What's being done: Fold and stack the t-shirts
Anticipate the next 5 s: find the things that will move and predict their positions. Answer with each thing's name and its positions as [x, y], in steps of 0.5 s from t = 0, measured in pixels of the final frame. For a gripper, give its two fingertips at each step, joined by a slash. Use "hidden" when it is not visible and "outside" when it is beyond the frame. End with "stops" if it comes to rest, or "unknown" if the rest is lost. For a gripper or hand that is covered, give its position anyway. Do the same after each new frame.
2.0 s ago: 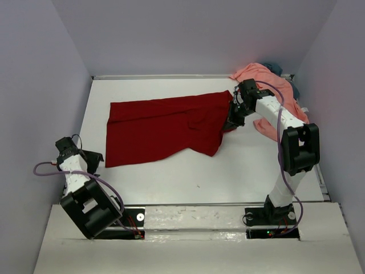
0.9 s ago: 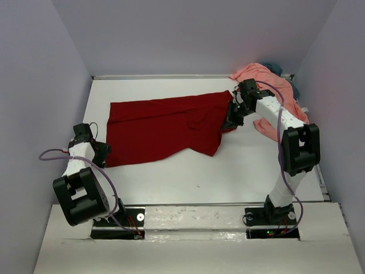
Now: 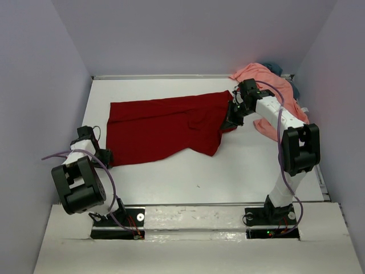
red t-shirt: [166, 127] [167, 127] [169, 120] [171, 117] [172, 115] stops
robot's left gripper: [110, 167]/[112, 161] [112, 163]/[112, 163] [104, 143]/[104, 143] [105, 130]/[105, 130] [112, 115]/[112, 115] [112, 116]/[112, 116] [113, 117]/[113, 117] [112, 110]/[112, 110] [114, 112]/[114, 112] stops
robot's right gripper: [221, 128]/[221, 128] [222, 128]/[222, 128] [228, 112]/[228, 112] [230, 95]/[230, 95] [230, 95]/[230, 95] [234, 90]/[234, 90] [236, 88]/[236, 88] [234, 88]/[234, 88] [231, 91]/[231, 91] stops

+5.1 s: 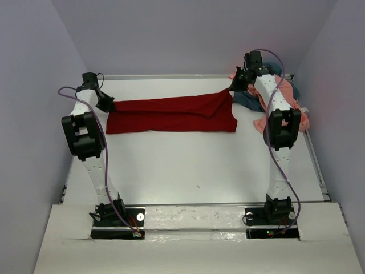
robot's left gripper: [115, 109]/[115, 109] [116, 111]/[116, 111] [108, 118]/[117, 104] [107, 101]/[116, 87] [147, 107]/[152, 102] [163, 109]/[163, 109] [174, 120]/[174, 120] [173, 125]/[173, 125] stops
robot's right gripper: [229, 90]/[229, 90] [230, 92]/[230, 92] [225, 90]/[236, 95] [219, 98]/[228, 104] [209, 102]/[217, 110] [204, 109]/[211, 115] [203, 112]/[210, 118] [202, 111]/[207, 115] [202, 103]/[202, 103] [196, 98]/[196, 99] [192, 94]/[192, 95]

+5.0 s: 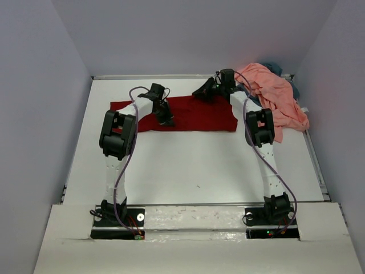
red t-shirt: [174, 114] [175, 115] [177, 115] [177, 115] [177, 115] [177, 115] [177, 115] [176, 115] [176, 116] [175, 126] [174, 138]
robot's left gripper: [175, 125]/[175, 125] [178, 127]/[178, 127] [179, 128]/[179, 128] [174, 102]/[176, 101] [132, 128]/[141, 123] [140, 127]/[140, 127] [135, 127]/[135, 127] [132, 128]/[132, 128] [133, 133]/[133, 133] [150, 152]/[150, 152] [166, 181]/[166, 181]
robot's right gripper: [192, 94]/[192, 95] [186, 85]/[192, 94] [193, 87]/[199, 94] [210, 87]/[210, 87] [215, 116]/[215, 116] [216, 120]/[216, 120] [220, 123]/[220, 123] [221, 121]/[221, 121] [218, 116]/[218, 116] [213, 108]/[213, 108] [206, 103]/[206, 103]

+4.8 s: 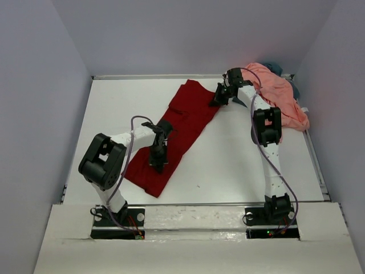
robot's left gripper: [161, 172]/[161, 172] [179, 179]/[179, 179] [192, 155]/[192, 155] [150, 145]/[161, 142] [135, 153]/[152, 149] [134, 158]/[150, 155] [138, 163]/[152, 160] [142, 162]/[150, 160] [146, 162]/[148, 161] [148, 163]/[150, 163] [163, 171]/[165, 171]
robot's right gripper: [210, 106]/[210, 106] [201, 98]/[201, 98] [197, 97]/[197, 97] [205, 83]/[211, 87] [206, 97]/[215, 104] [206, 104]/[215, 112] [206, 103]/[214, 111] [207, 105]/[210, 108] [206, 104]/[208, 106] [205, 103]/[205, 103] [203, 99]/[203, 99]

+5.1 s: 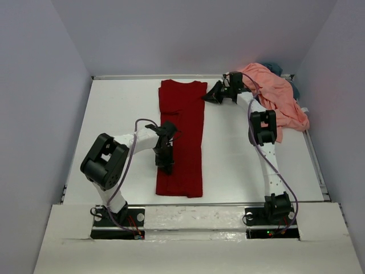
robot's left gripper: [169, 173]/[171, 173] [178, 176]/[181, 175] [171, 158]/[184, 157] [158, 142]/[172, 139] [162, 146]/[175, 143] [160, 152]/[172, 150] [159, 151]/[170, 149] [160, 151]/[169, 149] [160, 151]/[168, 149] [164, 150]/[166, 149] [166, 149]/[166, 149]
robot's right gripper: [202, 99]/[202, 99] [201, 97]/[201, 98] [204, 88]/[209, 95] [215, 91]/[224, 97] [212, 140]/[221, 143] [208, 147]/[217, 149] [205, 147]/[213, 149] [201, 142]/[208, 144] [201, 143]/[206, 144] [202, 144]/[203, 144] [203, 144]/[203, 144]

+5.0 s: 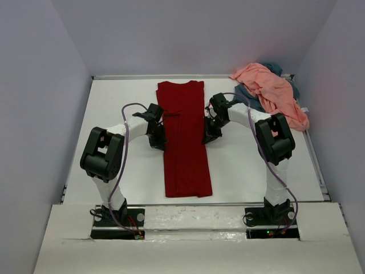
robot's left gripper: [166, 149]/[166, 149] [165, 150]/[165, 150] [165, 150]/[165, 150] [159, 150]/[169, 147] [159, 159]/[170, 156] [167, 190]/[178, 188] [166, 191]/[178, 188] [163, 190]/[174, 188] [164, 195]/[175, 191] [167, 194]/[178, 191] [166, 195]/[175, 192]
robot's right gripper: [203, 144]/[203, 144] [205, 144]/[205, 144] [206, 145]/[206, 145] [200, 143]/[210, 144] [210, 152]/[219, 153] [208, 186]/[217, 186] [206, 187]/[214, 186] [206, 189]/[214, 189] [207, 193]/[214, 194] [209, 193]/[209, 193] [209, 194]/[209, 194]

